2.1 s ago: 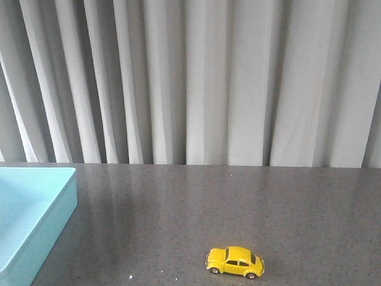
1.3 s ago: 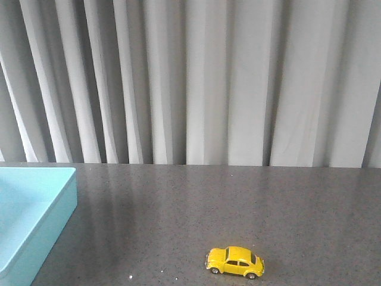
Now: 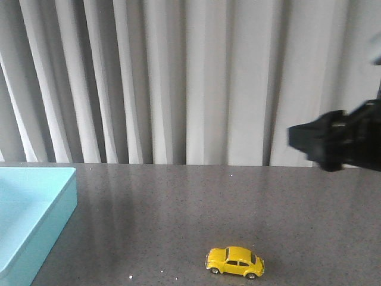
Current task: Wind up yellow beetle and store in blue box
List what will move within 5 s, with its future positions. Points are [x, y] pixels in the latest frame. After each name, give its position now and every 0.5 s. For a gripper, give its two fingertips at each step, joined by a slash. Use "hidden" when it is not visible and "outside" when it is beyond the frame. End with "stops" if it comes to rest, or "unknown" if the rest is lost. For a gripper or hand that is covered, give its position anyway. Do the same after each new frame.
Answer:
yellow toy beetle car: [235, 262] [235, 262] [235, 262] [236, 262] [237, 263] [240, 263] [273, 266] [353, 275] [363, 275] [225, 254] [122, 235]
robot's right gripper: [307, 135]/[338, 129] [241, 212]/[265, 209] [225, 225]/[248, 223] [239, 247]/[263, 244] [241, 244]/[265, 241] [241, 250]/[265, 246] [277, 262]/[301, 257] [368, 273]/outside [363, 258]/outside [352, 124]/[370, 122] outside

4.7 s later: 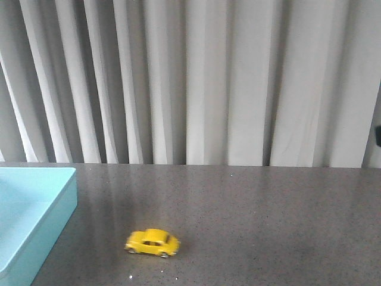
yellow toy beetle car: [152, 243] [104, 230] stops
robot's left gripper: outside outside outside outside outside outside outside [12, 125]/[29, 138] [58, 130]/[69, 143] [78, 173]/[89, 187] [94, 212]/[105, 225]

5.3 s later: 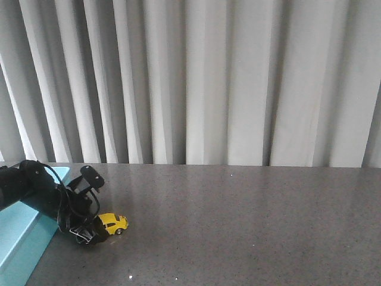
yellow toy beetle car: [103, 228] [103, 178] hidden [6, 219] [8, 231] [10, 240] stops
robot's left gripper: [100, 224]/[109, 235] [102, 176]/[112, 184] outside outside/[2, 216] outside/[17, 225] outside/[12, 198] outside outside stops

